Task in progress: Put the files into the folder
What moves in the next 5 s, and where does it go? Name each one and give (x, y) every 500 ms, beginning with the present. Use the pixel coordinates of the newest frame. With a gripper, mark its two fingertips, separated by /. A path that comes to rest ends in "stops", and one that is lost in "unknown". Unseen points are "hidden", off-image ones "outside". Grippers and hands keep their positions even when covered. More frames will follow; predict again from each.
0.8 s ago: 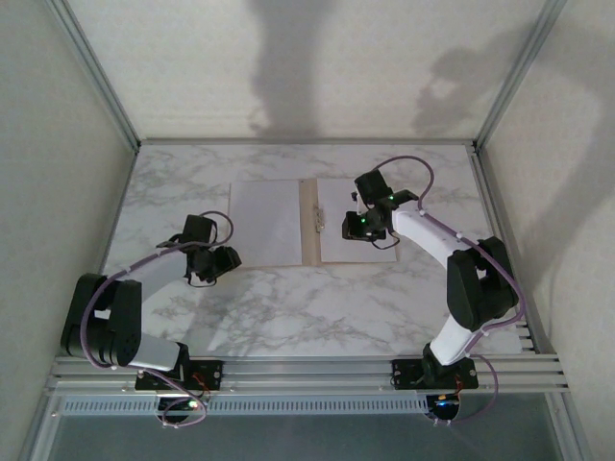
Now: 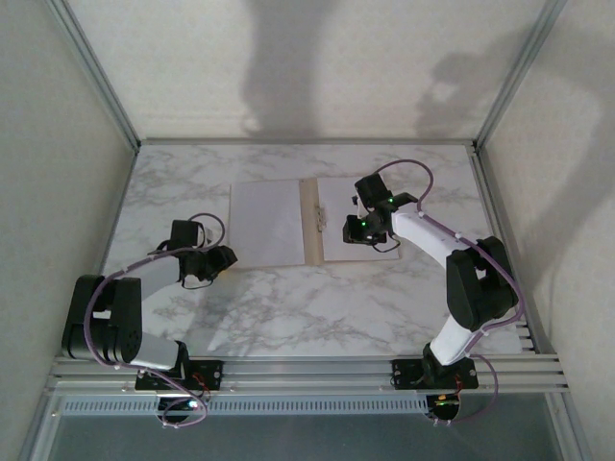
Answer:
brown folder with metal clip: (314, 221) (314, 221) (307, 214) (287, 201) (303, 202) (301, 204) (299, 207) (299, 211) stops
white paper sheets: (358, 218) (358, 218) (354, 221) (309, 212) (313, 209) hidden hidden hidden hidden hidden hidden
robot's left gripper: (226, 266)/(234, 260) (230, 267)/(234, 263) (224, 235)/(225, 234) (225, 185)/(225, 185) (279, 189)/(279, 189) (337, 215)/(337, 215) (335, 227)/(336, 227) (326, 221)/(345, 228) (241, 191)/(278, 184) (139, 240)/(170, 219) (142, 238)/(172, 220)
robot's right gripper: (348, 239)/(356, 239) (347, 246)/(355, 247) (349, 239)/(358, 240) (357, 219)/(366, 220) (376, 216)/(386, 218) (396, 217)/(406, 221) (397, 222)/(407, 227) (397, 223)/(407, 228) (398, 213)/(422, 221) (413, 221)/(446, 231) (409, 220)/(441, 226)

